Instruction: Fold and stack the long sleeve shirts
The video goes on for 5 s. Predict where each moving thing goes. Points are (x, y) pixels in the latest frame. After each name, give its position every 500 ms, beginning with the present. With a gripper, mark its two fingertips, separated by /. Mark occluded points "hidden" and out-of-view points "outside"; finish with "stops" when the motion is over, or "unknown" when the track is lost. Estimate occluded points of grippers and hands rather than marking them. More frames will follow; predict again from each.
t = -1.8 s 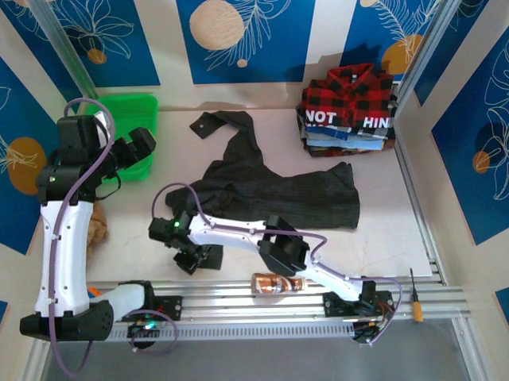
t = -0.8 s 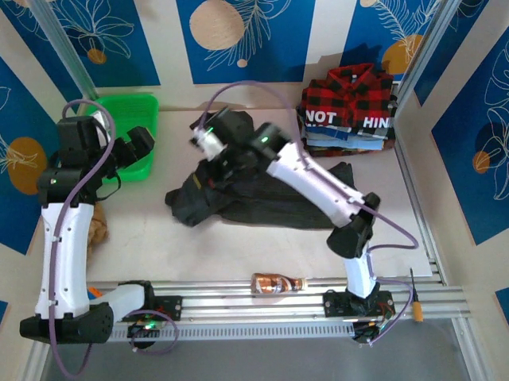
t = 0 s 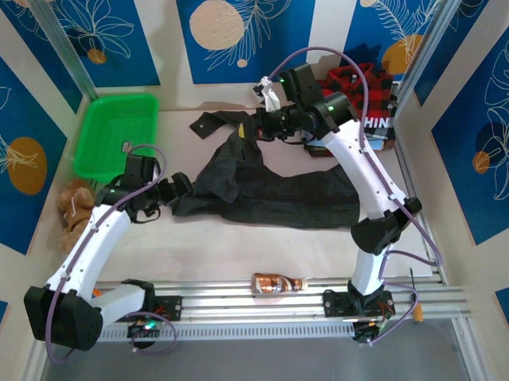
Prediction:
robot's left gripper: (163, 202)/(187, 186) (174, 203)/(194, 189) (180, 216)/(198, 202) (175, 225)/(192, 212) (172, 228)/(188, 215) (164, 242)/(181, 227) (165, 230)/(180, 215) (185, 206)/(191, 200) (182, 221)/(185, 217) (176, 230)/(181, 225) (176, 206)/(183, 199)
robot's right gripper: (240, 135)/(241, 135) (236, 116)/(237, 116) (221, 106)/(221, 106) (220, 86)/(220, 86) (216, 76)/(216, 76) (222, 88)/(222, 88) (233, 89)/(233, 89) (233, 91)/(233, 90) (238, 95)/(239, 95) (239, 96)/(239, 96) (254, 176)/(254, 176)

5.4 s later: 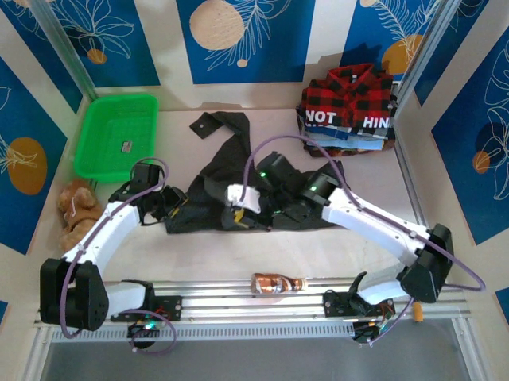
dark gray long sleeve shirt: (255, 193) (252, 198) (251, 200) (251, 198) (251, 196) (251, 193) (250, 193) (250, 193) (249, 193) (247, 193) (244, 193)
robot's left gripper: (178, 208)/(185, 200) (169, 214)/(179, 204) (189, 211)/(202, 203) (197, 220)/(208, 212) (181, 203)/(197, 191) (177, 202)/(197, 188) (176, 202)/(197, 189) (179, 223)/(200, 208) (181, 225)/(198, 212) (175, 224)/(189, 213) (165, 227)/(181, 217)
robot's right gripper: (237, 219)/(237, 218) (232, 279)/(226, 262) (236, 253)/(244, 240) (246, 261)/(255, 253) (249, 223)/(257, 216) (254, 228)/(272, 221) (262, 243)/(279, 242) (261, 241)/(278, 241) (263, 235)/(279, 235) (265, 232)/(272, 232) (275, 218)/(275, 218)

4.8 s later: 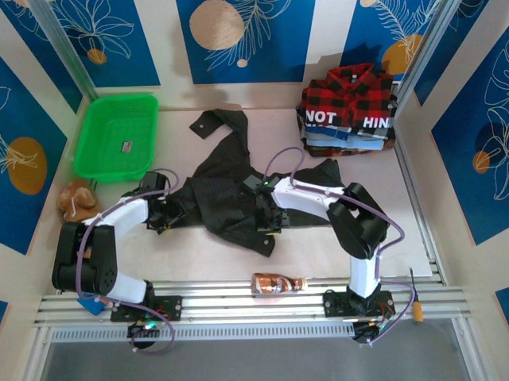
dark gray long sleeve shirt: (245, 193) (243, 194) (243, 194) (243, 194) (243, 194) (243, 194) (243, 194) (243, 193) (245, 195) (251, 201) (254, 204)
robot's left gripper: (169, 226)/(183, 215) (160, 230)/(177, 220) (160, 219)/(177, 204) (199, 187)/(216, 176) (196, 204)/(214, 196) (195, 171)/(219, 163) (220, 160)/(233, 158) (219, 154)/(231, 153) (201, 144)/(212, 142) (193, 143)/(204, 140) (182, 127)/(206, 118)
robot's right gripper: (273, 232)/(273, 232) (303, 199)/(304, 199) (322, 194)/(322, 194) (325, 197)/(325, 197) (327, 202)/(331, 202) (299, 183)/(315, 181) (244, 208)/(252, 207) (245, 214)/(251, 213) (252, 223)/(259, 223) (256, 234)/(263, 234) (264, 228)/(279, 227)

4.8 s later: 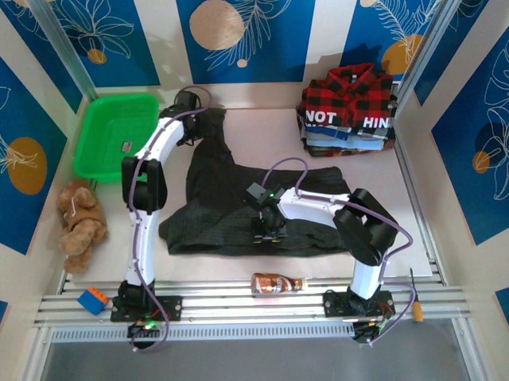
robot's left gripper: (187, 139)/(207, 133) (175, 170)/(197, 161) (171, 239)/(191, 229) (169, 200)/(192, 187) (180, 189)/(195, 186) (184, 186)/(190, 185) (187, 168)/(188, 168) (173, 163)/(190, 165) (188, 183)/(195, 181) (190, 188)/(194, 186) (188, 166)/(190, 166)
robot's right gripper: (259, 239)/(272, 239) (305, 195)/(320, 200) (326, 214)/(340, 221) (309, 204)/(322, 209) (245, 221)/(257, 221) (243, 231)/(254, 230) (248, 231)/(257, 231) (253, 235)/(261, 234) stops

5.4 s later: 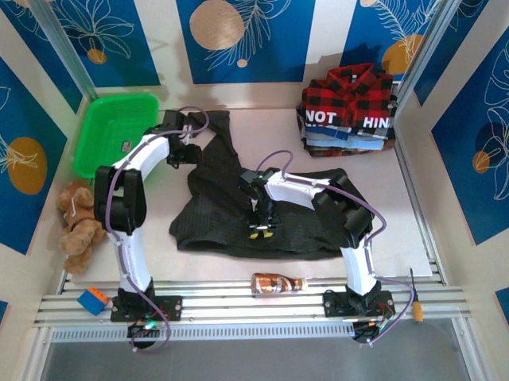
robot's left gripper: (183, 160)/(197, 159) (186, 199)/(193, 193) (188, 203)/(194, 198) (199, 211)/(200, 210) (180, 192)/(181, 192) (157, 197)/(178, 191) (191, 223)/(210, 217) (169, 231)/(188, 222) (161, 234)/(181, 225) (179, 153)/(200, 149) (193, 144)/(208, 143)
robot's right gripper: (256, 237)/(265, 236) (256, 237)/(264, 236) (256, 237)/(264, 236) (256, 237)/(264, 236) (256, 237)/(265, 236) (254, 236)/(265, 235) (283, 200)/(298, 202) (322, 224)/(336, 229) (327, 221)/(341, 228) (325, 182)/(344, 188) (325, 184)/(344, 188)

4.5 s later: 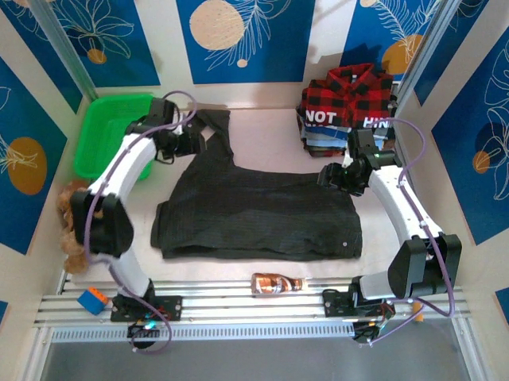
robot's left gripper: (180, 153)/(201, 148) (193, 144)/(208, 143) (196, 147)/(210, 147) (199, 148)/(206, 148) (207, 151)/(208, 151) (208, 149)/(209, 149) (207, 140)/(207, 140) (206, 141)/(207, 141) (205, 141)/(205, 141) (202, 136)/(203, 136) (197, 147)/(198, 147)
robot's right gripper: (325, 182)/(344, 188) (325, 184)/(344, 188) (326, 187)/(344, 192) (331, 184)/(348, 189) (337, 173)/(350, 177) (328, 167)/(340, 170) (330, 167)/(338, 169) (331, 170)/(338, 171) (335, 169)/(336, 169) (341, 163)/(341, 164) (345, 171)/(345, 171)

